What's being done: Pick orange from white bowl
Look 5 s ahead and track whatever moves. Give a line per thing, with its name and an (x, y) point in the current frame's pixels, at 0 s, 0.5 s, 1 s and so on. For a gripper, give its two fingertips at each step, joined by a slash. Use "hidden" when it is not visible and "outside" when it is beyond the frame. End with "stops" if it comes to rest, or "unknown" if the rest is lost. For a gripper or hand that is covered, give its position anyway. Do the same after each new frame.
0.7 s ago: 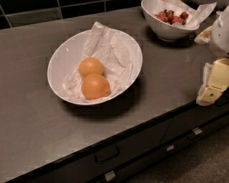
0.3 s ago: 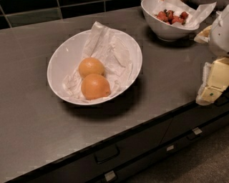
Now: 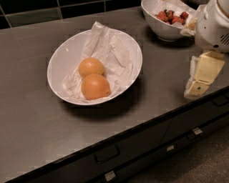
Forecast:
robot gripper with yellow fingers: (190, 97)/(182, 33) (172, 93)/(156, 28) (159, 91)/(142, 25) (144, 89)/(132, 23) (129, 87)/(121, 23) (120, 87)/(115, 24) (111, 89)/(114, 29) (103, 91)/(114, 35) (99, 92)/(113, 39) (95, 92)/(112, 46) (92, 93)/(111, 55)

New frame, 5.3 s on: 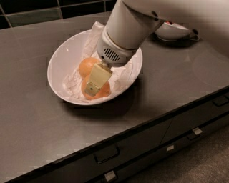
robot gripper with yellow fingers: (90, 94)/(111, 59) (89, 96)/(110, 62) (88, 97)/(110, 64) (88, 97)/(110, 64) (88, 95)/(110, 64) (88, 96)/(110, 67) (88, 96)/(109, 71) (87, 97)/(108, 73) (86, 99)/(107, 76) (86, 99)/(104, 79) (86, 98)/(103, 80)

